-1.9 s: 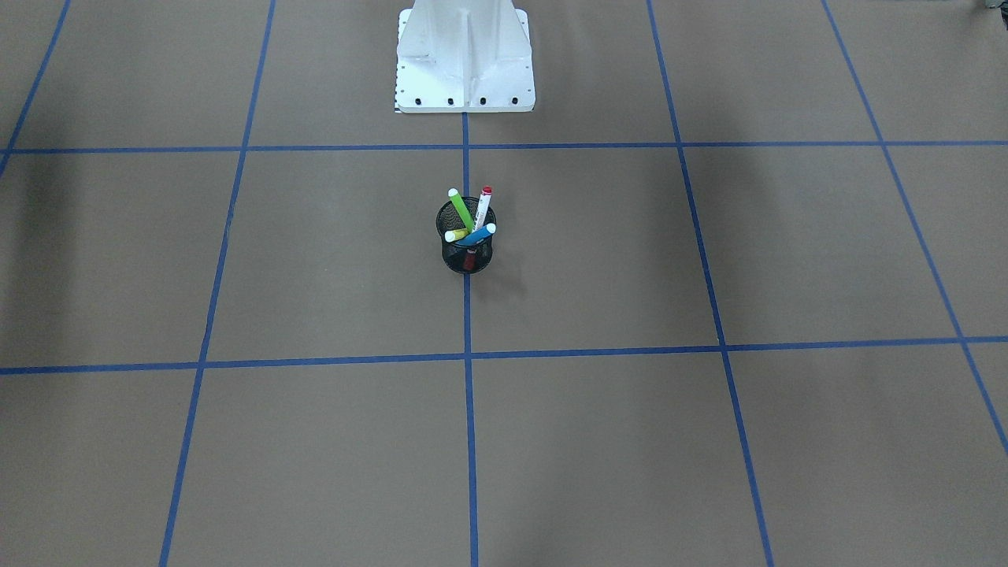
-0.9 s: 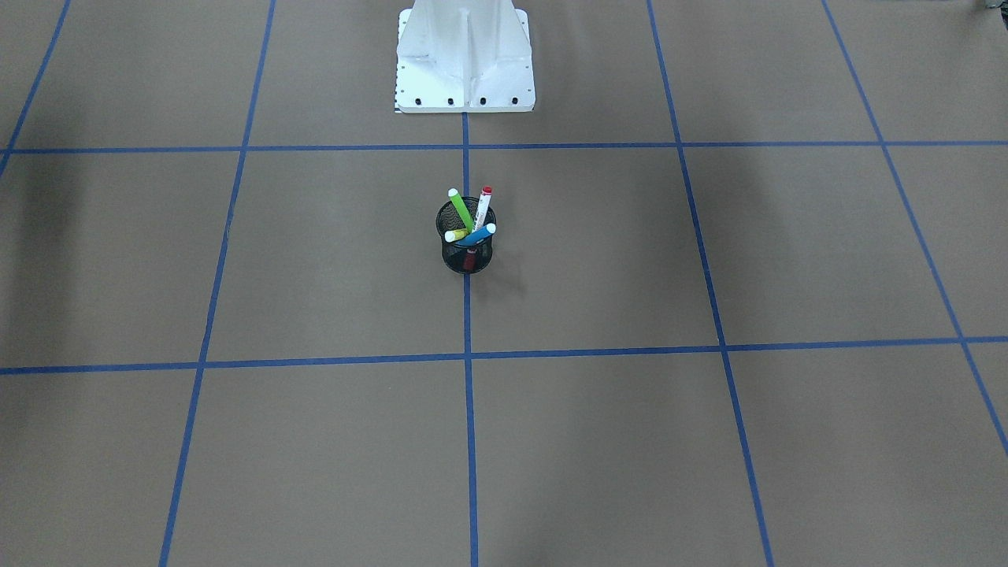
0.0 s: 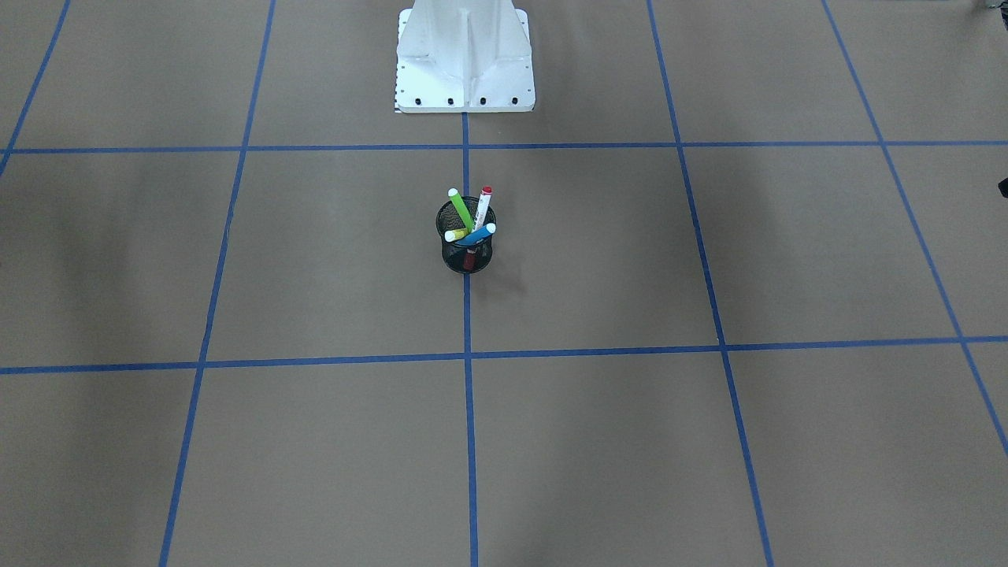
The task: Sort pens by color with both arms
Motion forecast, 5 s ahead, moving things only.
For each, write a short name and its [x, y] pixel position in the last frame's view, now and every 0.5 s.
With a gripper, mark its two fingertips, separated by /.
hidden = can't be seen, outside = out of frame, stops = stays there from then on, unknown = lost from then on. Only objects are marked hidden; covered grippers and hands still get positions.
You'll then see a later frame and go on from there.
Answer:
robot's left gripper: outside/[986, 198] [1006, 233]/[947, 205] [998, 235]/[939, 206] [995, 236]/[936, 207] [991, 241]/[933, 212] [993, 249]/[935, 220] stops
robot's right gripper: [45, 276]/outside [254, 262]/[183, 276] [389, 236]/[315, 240] [509, 252]/[437, 246] [550, 244]/[490, 237] [523, 244]/[485, 240] [510, 236]/[477, 233] [500, 235]/[478, 234] [496, 236]/[475, 234] [493, 233]/[478, 232] [488, 230]/[478, 229]

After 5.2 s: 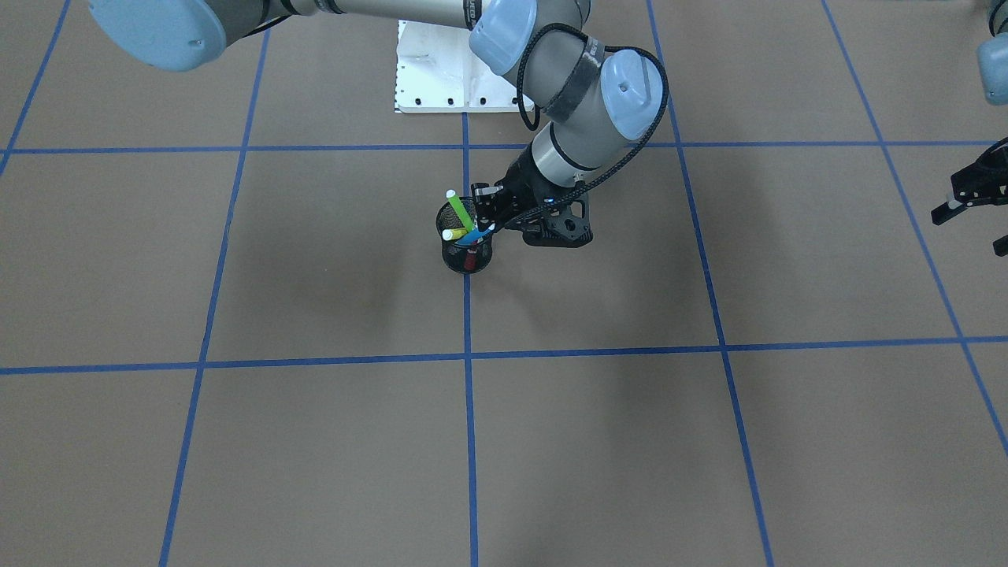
blue pen: [471, 238] [476, 231] [469, 255] [452, 303] [390, 389] [330, 470] [335, 463] [341, 456] stops
robot's left gripper: [993, 250]/[935, 221] [992, 250]/[935, 221] [991, 251]/[934, 221] [989, 251]/[932, 222] [987, 252]/[931, 223] [986, 252]/[930, 223] [985, 253]/[929, 223] [985, 253]/[929, 223] [977, 258]/[919, 230] [886, 274]/[826, 250] [736, 256]/[675, 241]
robot's right gripper: [489, 228]/[479, 228] [498, 213]/[486, 212] [496, 213]/[481, 212] [454, 304]/[439, 304] [367, 403]/[352, 404] [334, 441]/[320, 441] [345, 428]/[327, 429] [358, 427]/[320, 429] [363, 420]/[295, 426] [324, 398]/[258, 400] [236, 346]/[165, 350]

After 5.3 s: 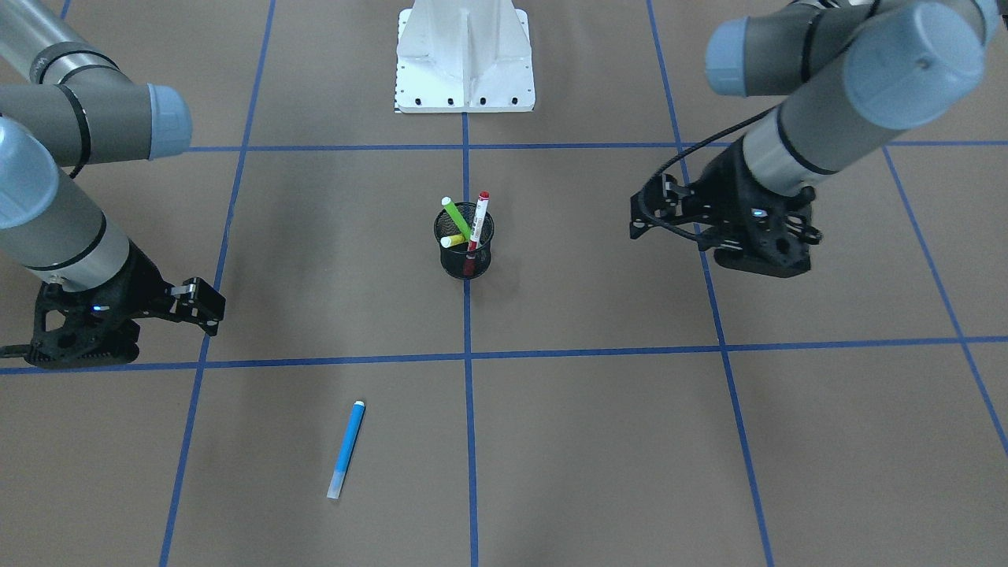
red and white pen: [476, 233] [476, 233] [476, 233] [476, 233] [476, 234] [476, 234] [473, 233] [469, 230] [464, 226] [462, 220] [460, 211]
robot's left gripper: [650, 232]/[587, 222] [556, 211]/[502, 204] [520, 196]/[483, 191] [501, 197]/[467, 192] [500, 202]/[470, 198] [498, 203]/[473, 200] [494, 201]/[473, 198] [487, 197]/[475, 195] [481, 186]/[470, 184] [481, 159]/[469, 157] [475, 153]/[462, 150]
robot's right gripper: [188, 315]/[114, 323] [166, 303]/[92, 314] stops

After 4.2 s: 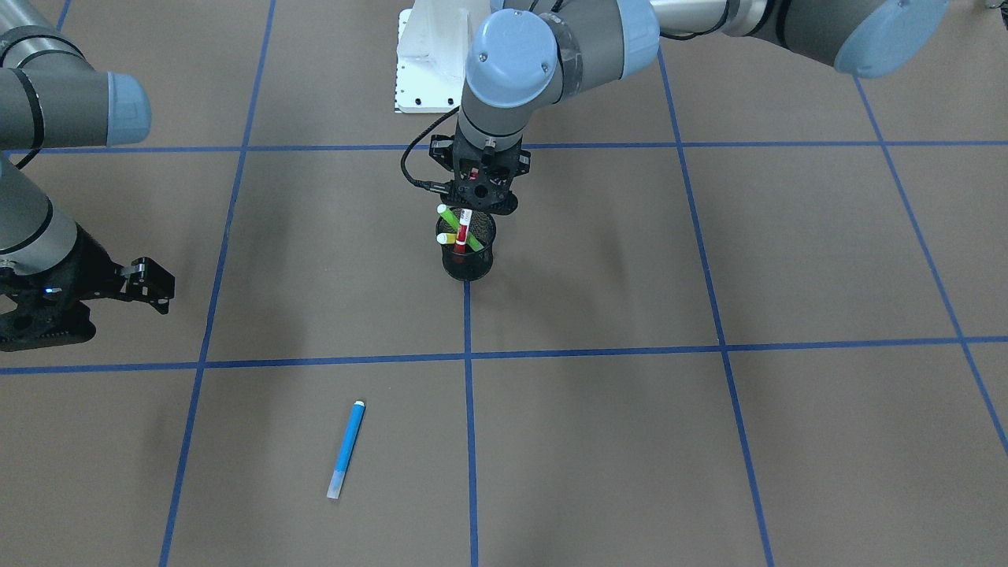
red and white pen: [463, 225] [461, 217] [459, 209] [447, 287] [432, 401] [412, 438] [392, 443] [375, 444] [364, 440] [376, 441] [376, 441]
robot's left gripper: [478, 179]/[467, 177] [483, 148]/[471, 145] [470, 174]/[457, 171] [463, 279]/[450, 276] [444, 374]/[431, 372] [422, 415]/[409, 413] [403, 410]/[391, 408] [391, 401]/[377, 399] [405, 400]/[359, 393] [407, 384]/[342, 371] [477, 333]/[407, 320]
robot's right gripper: [163, 308]/[90, 318] [164, 309]/[90, 318] [166, 309]/[92, 318] [166, 309]/[92, 318] [167, 310]/[93, 319] [168, 310]/[94, 320] [168, 310]/[94, 320] [168, 310]/[94, 320] [170, 320]/[97, 332] [177, 321]/[104, 331] [213, 302]/[142, 309]

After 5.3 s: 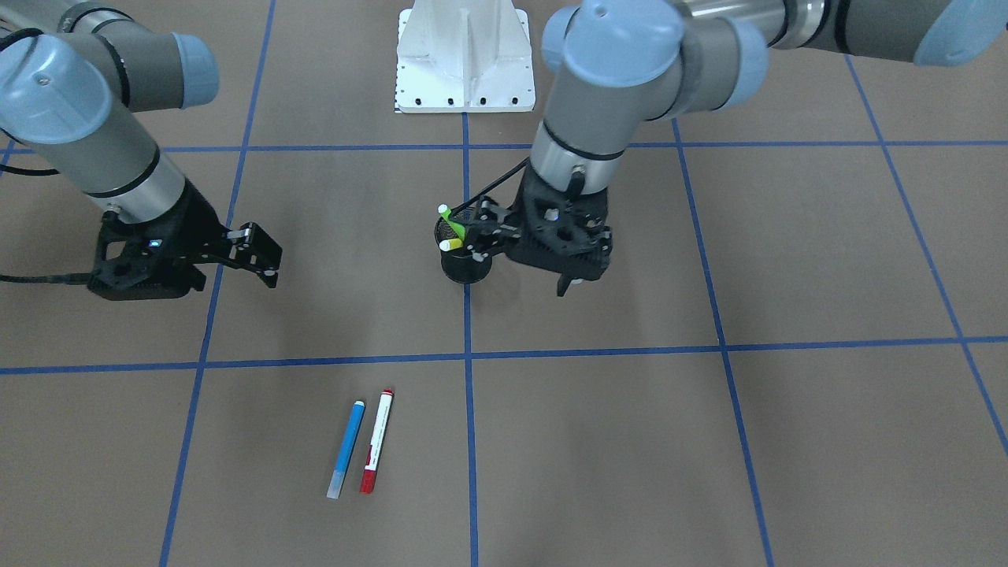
green pen: [463, 232] [463, 232] [463, 232] [463, 232] [462, 231] [461, 231] [460, 230] [463, 222] [468, 211] [451, 272] [433, 335]
robot's left gripper: [568, 285]/[498, 266] [707, 238]/[637, 211] [734, 240]/[665, 212] stops
robot's right gripper: [284, 279]/[218, 282] [398, 237]/[338, 236] [460, 205]/[408, 210] [465, 206]/[428, 210] [460, 214]/[432, 218] [458, 217]/[435, 220] [454, 216]/[444, 217] [461, 203]/[450, 205] [455, 184]/[443, 187] [432, 187]/[419, 190] [423, 279]/[409, 279]

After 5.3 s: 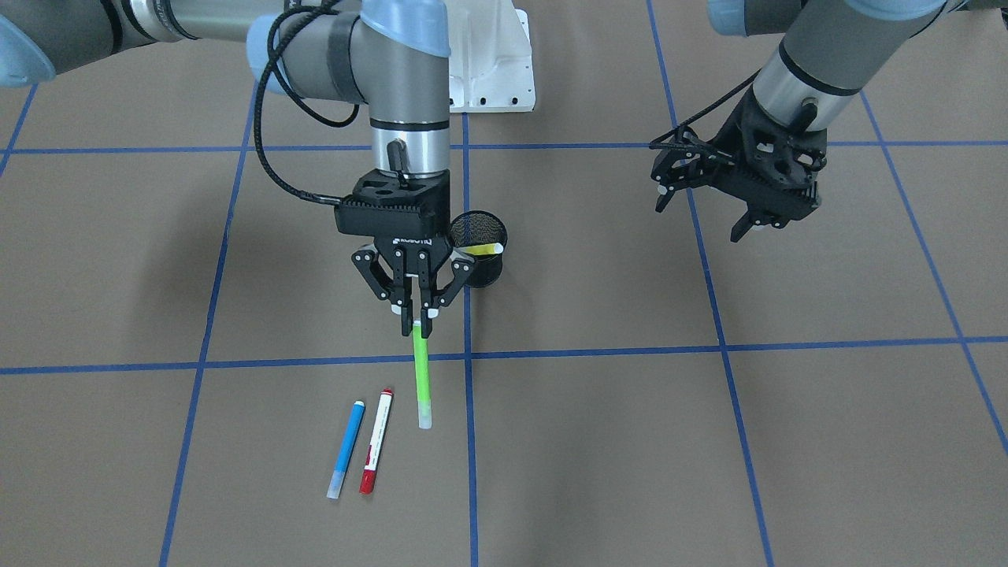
green pen: [422, 373] [417, 417] [415, 449] [421, 448] stops
robot's left gripper: [730, 236]/[662, 208] [731, 237]/[663, 209] [724, 231]/[658, 202] [724, 230]/[657, 201] [724, 230]/[657, 201] [714, 228]/[647, 203] [649, 225]/[583, 208] [581, 257]/[521, 249] [546, 259]/[491, 256] [517, 255]/[484, 253] [507, 252]/[484, 249]
robot's right gripper: [423, 338]/[409, 337] [424, 403]/[411, 400] [421, 418]/[408, 414] [427, 427]/[410, 423] [443, 431]/[395, 419] [441, 426]/[376, 413] [383, 382]/[314, 375] [325, 325]/[254, 324] [300, 290]/[227, 290] stops

